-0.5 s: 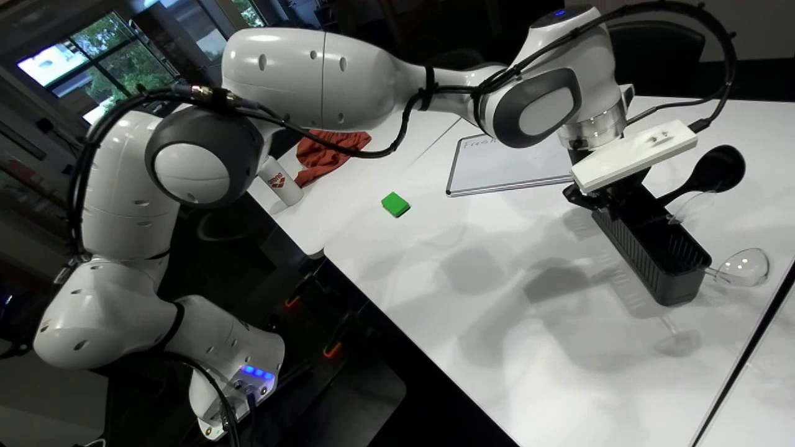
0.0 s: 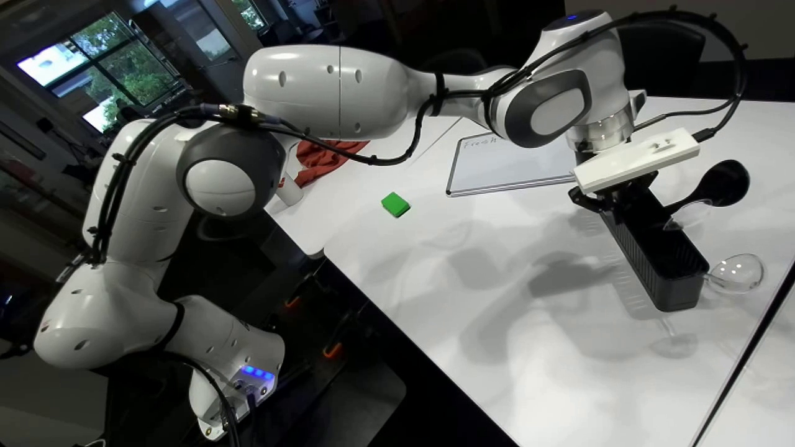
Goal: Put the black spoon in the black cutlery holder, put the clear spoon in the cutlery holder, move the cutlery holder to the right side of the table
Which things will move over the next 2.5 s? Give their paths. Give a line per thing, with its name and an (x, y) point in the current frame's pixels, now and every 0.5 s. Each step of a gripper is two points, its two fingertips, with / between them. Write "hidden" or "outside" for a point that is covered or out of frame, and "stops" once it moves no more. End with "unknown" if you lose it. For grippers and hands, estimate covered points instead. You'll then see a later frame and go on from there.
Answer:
black spoon: (702, 195) (701, 201) (700, 207) stops
gripper: (622, 221)/(619, 222) (624, 221)/(619, 222) (642, 205)/(605, 218) (644, 169)/(590, 191) (595, 131)/(545, 158) (542, 137)/(498, 167)

